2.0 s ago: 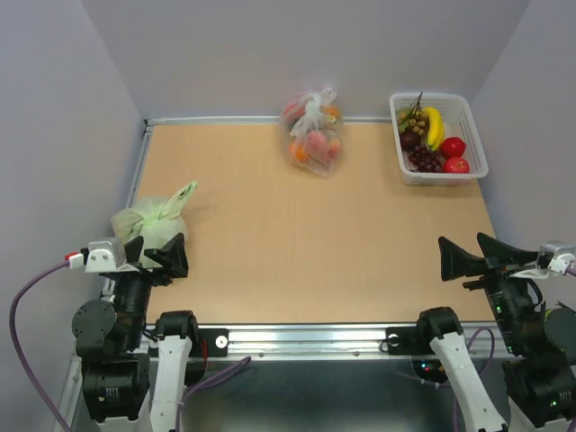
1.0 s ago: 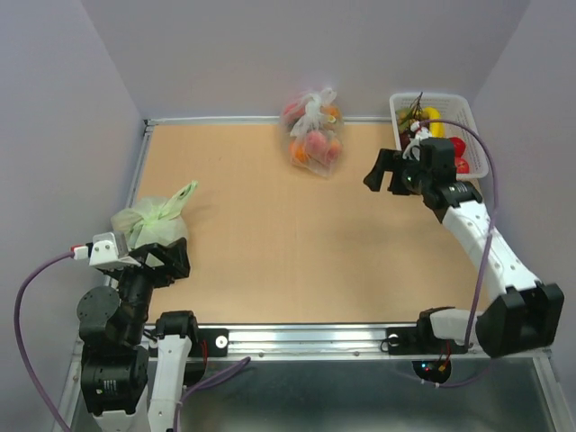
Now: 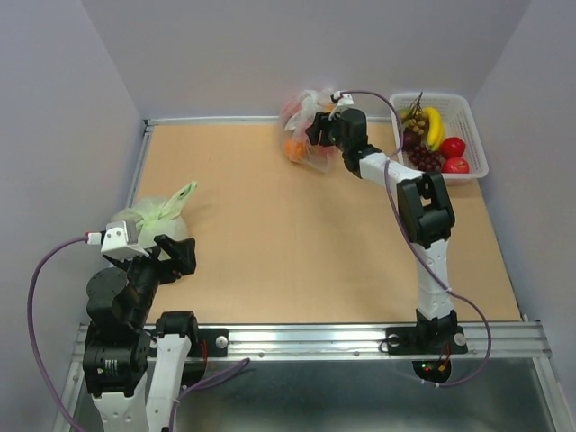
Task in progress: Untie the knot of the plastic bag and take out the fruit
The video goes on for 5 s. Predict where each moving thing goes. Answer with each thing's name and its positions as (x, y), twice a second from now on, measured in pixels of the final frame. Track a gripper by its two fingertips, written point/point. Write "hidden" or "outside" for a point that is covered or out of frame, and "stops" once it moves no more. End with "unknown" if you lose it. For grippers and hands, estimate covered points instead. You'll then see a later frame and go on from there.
clear plastic bag: (309, 131) (307, 143) (310, 214) (319, 236) (321, 237) (323, 239) (320, 234) (303, 220) (301, 229) (298, 226) (289, 220)
pink peach: (313, 144) hidden (322, 241) (335, 245) (336, 245) (336, 244) (331, 238) (311, 221) (312, 231) (310, 229) (300, 224)
orange: (295, 149) (290, 157) (303, 241) (320, 264) (321, 265) (321, 264) (318, 259) (305, 245) (309, 255) (309, 253) (304, 252)
red-yellow peach: (328, 149) hidden (336, 251) (342, 250) (343, 250) (346, 250) (342, 245) (329, 231) (329, 239) (327, 236) (319, 232)
small pineapple: (323, 113) hidden (317, 212) (322, 222) (322, 222) (322, 222) (315, 218) (292, 206) (292, 211) (289, 211) (280, 209)
green grape bunch: hidden hidden (293, 238) (305, 243) (306, 243) (306, 243) (301, 240) (284, 233) (288, 240) (286, 239) (279, 237)
red apple: (292, 111) (293, 120) (282, 199) (285, 224) (285, 225) (285, 227) (282, 222) (266, 211) (262, 220) (259, 220) (255, 217)
robot's left gripper: (161, 243)/(193, 236) (161, 243)/(191, 235) (185, 239)/(211, 231) (209, 222)/(232, 216) (272, 204)/(298, 210) (300, 204)/(319, 213) (299, 196)/(299, 196) (252, 190)/(252, 190) (249, 200)/(249, 200) (239, 203)/(239, 203) (227, 181)/(227, 181)
robot's right gripper: (307, 130)/(319, 128) (307, 154)/(307, 154) (322, 231)/(322, 231) (354, 245)/(369, 245) (336, 225)/(360, 216) (330, 234)/(350, 226) (341, 228)/(341, 228) (347, 227)/(356, 225) (303, 210)/(320, 197) (306, 216)/(306, 216) (351, 194)/(351, 194)

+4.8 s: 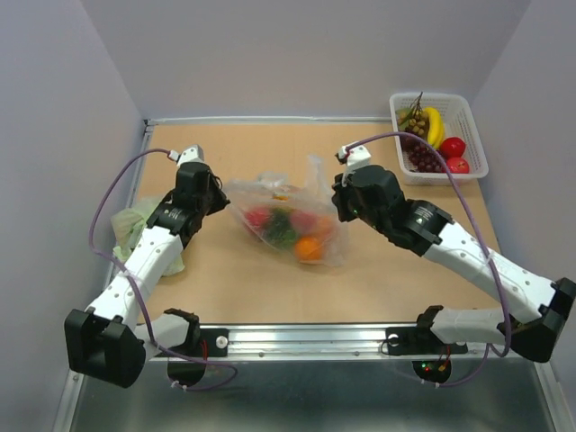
clear plastic bag: (290, 216) (289, 226) (289, 227) (289, 225) (292, 236) (292, 237) (296, 237) (297, 230) (298, 224) stops
pink peach: (303, 220) (296, 229) (294, 234) (295, 236) (293, 233) (301, 236) (303, 234) (297, 230) (292, 229) stops
orange: (309, 249) (297, 256) (293, 258) (293, 258) (293, 259) (295, 265) (297, 262) (290, 256) (285, 253) stops
red-yellow peach: (323, 228) (314, 239) (311, 243) (311, 243) (312, 248) hidden (320, 240) (312, 241) stops
green grape bunch: (283, 236) (273, 238) hidden hidden hidden (275, 246) (276, 240) (274, 233) stops
red apple: (257, 217) (250, 217) hidden hidden hidden hidden (268, 201) (264, 199) (261, 198) stops
robot's left gripper: (224, 195)/(224, 195) (228, 197)/(228, 197) (212, 200)/(238, 200) (259, 200)/(283, 216) (246, 209)/(273, 220) (246, 219)/(274, 223) (241, 197)/(241, 197) (264, 147)/(264, 147) (267, 153)/(267, 153) (268, 156)/(268, 156) (256, 154)/(272, 155)
robot's right gripper: (334, 197)/(334, 197) (352, 217)/(352, 217) (323, 219)/(349, 204) (302, 232)/(324, 211) (312, 247)/(312, 247) (326, 276)/(326, 276) (331, 277)/(331, 277) (322, 233)/(347, 216) (291, 201)/(315, 187) (281, 206)/(298, 195) (305, 210)/(305, 210)

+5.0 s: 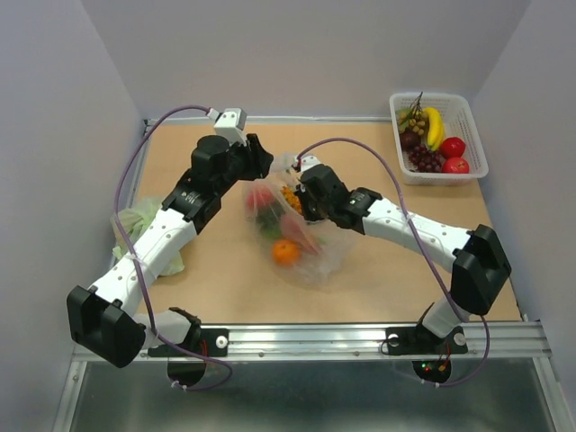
clear plastic bag: (298, 223) (301, 220) (301, 220) (293, 222) (293, 206) (300, 194) (305, 205) (314, 219) (320, 217) stops
pink peach: (292, 227) (292, 232) (292, 232) (292, 234) (300, 216) (305, 207) (308, 214) (313, 217) (315, 217) (314, 217) (312, 209)
orange: (285, 252) (283, 257) (283, 258) (282, 259) (291, 241) (297, 232) (296, 235) stops
red-yellow peach: (308, 242) (304, 244) (304, 244) (310, 246) (322, 233) (330, 227) (331, 228) hidden hidden hidden hidden
small pineapple: (285, 203) (287, 206) (288, 206) (287, 204) (292, 192) (295, 185) (294, 191) (301, 195) stops
green grape bunch: (273, 229) (274, 231) (274, 231) hidden hidden hidden (290, 215) (293, 218) stops
red apple: (259, 197) (265, 200) hidden (267, 202) (273, 187) (277, 180) (277, 187) (281, 188) stops
robot's left gripper: (256, 154)/(272, 155) (252, 176)/(281, 171) (263, 210)/(288, 199) (270, 216)/(271, 215) (226, 207)/(226, 207) (253, 207)/(253, 207) (264, 216)/(264, 216) (275, 238)/(275, 238) (279, 224)/(279, 224) (281, 228)/(281, 228) (275, 231)/(275, 231)
robot's right gripper: (305, 210)/(305, 210) (311, 196)/(311, 196) (307, 199)/(307, 199) (310, 202)/(310, 202) (355, 164)/(355, 164) (321, 167)/(340, 162) (316, 246)/(328, 241) (331, 264)/(349, 260) (302, 216)/(326, 205) (299, 217)/(325, 209) (299, 214)/(320, 205)

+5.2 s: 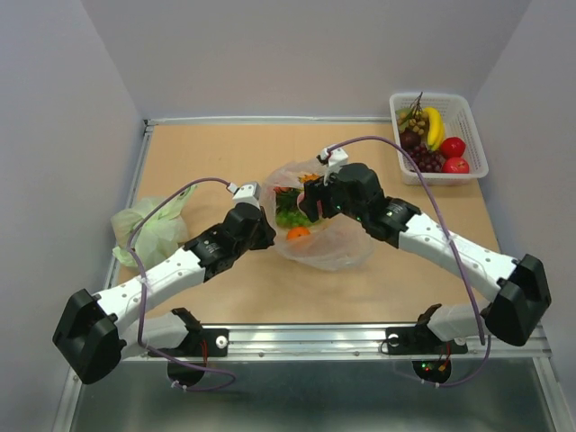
pink peach: (311, 203) (360, 179) (410, 155) stops
orange: (299, 238) (299, 238) (300, 238) (300, 238) (300, 238) (298, 236) (297, 237) (304, 223) (319, 186) hidden (447, 162)
robot's right gripper: (301, 204)/(321, 193) (345, 135)/(370, 128) (412, 129)/(435, 136) (404, 118)/(432, 126) (298, 212)/(313, 202) (288, 234)/(302, 227) (285, 246)/(311, 237) (287, 240)/(308, 231) (328, 182)/(354, 173) (431, 135)/(455, 144) (429, 128)/(458, 140)

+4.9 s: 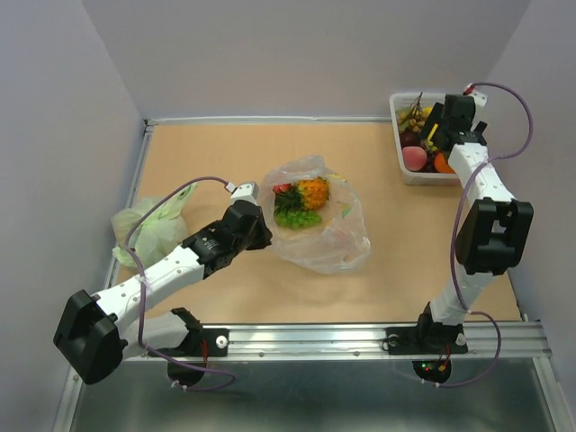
clear plastic bag: (316, 215) (315, 216) (315, 218) (320, 217) (320, 228) (321, 230) (322, 230) (321, 227) (313, 223) stops
red-yellow peach: (335, 241) (335, 241) (335, 241) (331, 239) (329, 241) (330, 236) (332, 231) (331, 224) (325, 174) (407, 142) (444, 137)
red apple: (282, 191) (281, 190) (281, 190) (279, 185) (284, 187) (285, 187) (285, 187) (284, 184) (287, 178) stops
robot's left gripper: (270, 234)/(270, 234) (270, 230)/(270, 230) (272, 228)/(272, 228) (276, 230)/(276, 230) (283, 233)/(283, 233) (282, 243)/(282, 243) (281, 243)/(281, 243) (279, 238)/(279, 238) (266, 223)/(266, 223) (262, 221)/(262, 221) (262, 228)/(262, 228)
robot's right gripper: (432, 134)/(460, 146) (335, 156)/(364, 150) (287, 224)/(309, 208) (312, 225)/(335, 217) (325, 247)/(352, 241) (325, 236)/(354, 233) (324, 226)/(349, 224) (318, 217)/(342, 209) (305, 191)/(327, 177) (420, 107)/(449, 113) (440, 115)/(467, 128)

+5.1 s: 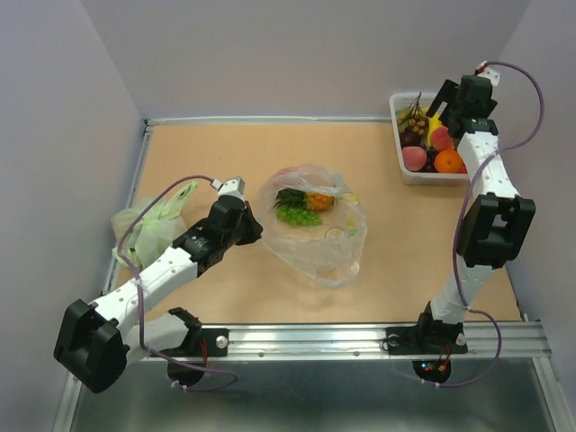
clear plastic bag: (313, 224) (311, 224) (311, 224) (311, 222) (311, 218) (307, 221) (302, 221) (301, 225) stops
small pineapple: (306, 200) (306, 201) (306, 201) (308, 197) (307, 196) (303, 201) (301, 211) (284, 193) (345, 97) (410, 102) (415, 114)
red apple: (288, 177) (288, 177) hidden hidden hidden (284, 187) (287, 186) hidden (289, 190) stops
robot's left gripper: (261, 228)/(261, 228) (262, 229)/(262, 229) (263, 224)/(263, 224) (264, 226)/(264, 226) (265, 225)/(265, 225) (258, 224)/(258, 224) (251, 213)/(251, 213) (250, 213)/(250, 213) (247, 218)/(247, 218) (251, 219)/(251, 219) (253, 220)/(253, 220)
robot's right gripper: (437, 109)/(465, 122) (303, 181)/(329, 166) (281, 226)/(294, 207) (284, 205)/(299, 185) (284, 205)/(295, 185) (289, 197)/(289, 197) (291, 207)/(291, 207) (275, 181)/(275, 181) (343, 82)/(343, 82) (437, 92)/(437, 92) (430, 95)/(430, 95)

